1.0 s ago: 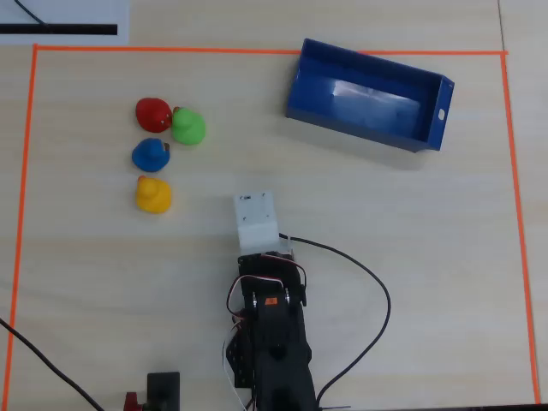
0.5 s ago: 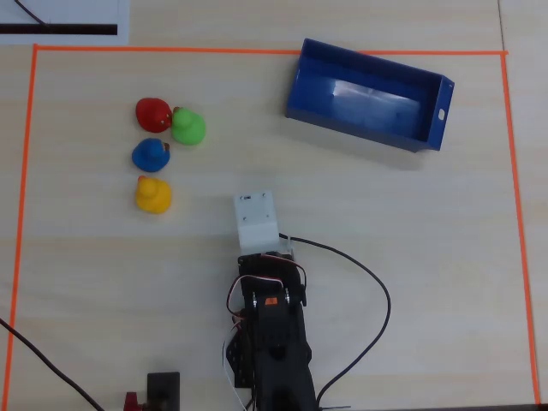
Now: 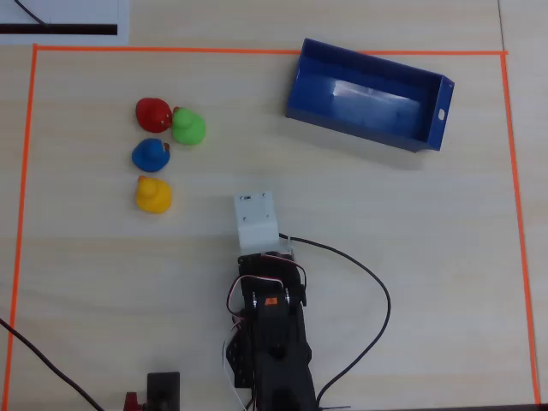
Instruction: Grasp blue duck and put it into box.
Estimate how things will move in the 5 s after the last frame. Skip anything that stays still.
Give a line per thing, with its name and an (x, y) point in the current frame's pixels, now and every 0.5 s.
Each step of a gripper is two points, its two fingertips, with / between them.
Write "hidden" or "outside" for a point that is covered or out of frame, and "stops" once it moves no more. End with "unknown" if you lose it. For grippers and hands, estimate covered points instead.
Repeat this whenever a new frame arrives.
yellow rubber duck: (153, 194) (153, 194) (153, 194) (153, 194) (153, 194) (153, 194) (153, 194) (153, 194) (153, 194) (156, 201) (155, 212)
gripper: (264, 257)/(264, 257) (264, 257)/(264, 257) (264, 257)/(264, 257) (260, 255)/(260, 255) (198, 155)/(165, 156) (176, 139)/(132, 143) (162, 150)/(120, 155) (170, 153)/(129, 156) (175, 144)/(165, 145) (184, 159)/(156, 163) (192, 174)/(163, 177)

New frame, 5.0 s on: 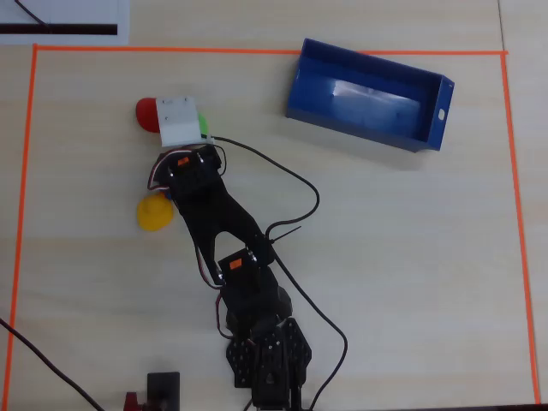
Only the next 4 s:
gripper: (192, 174)/(163, 177) (201, 187)/(176, 190) (221, 142)/(215, 141) (369, 72)/(364, 68) (356, 100)/(341, 91) (385, 85)/(374, 72) (260, 224)/(260, 224) (263, 260)/(263, 260) (265, 257)/(254, 258)

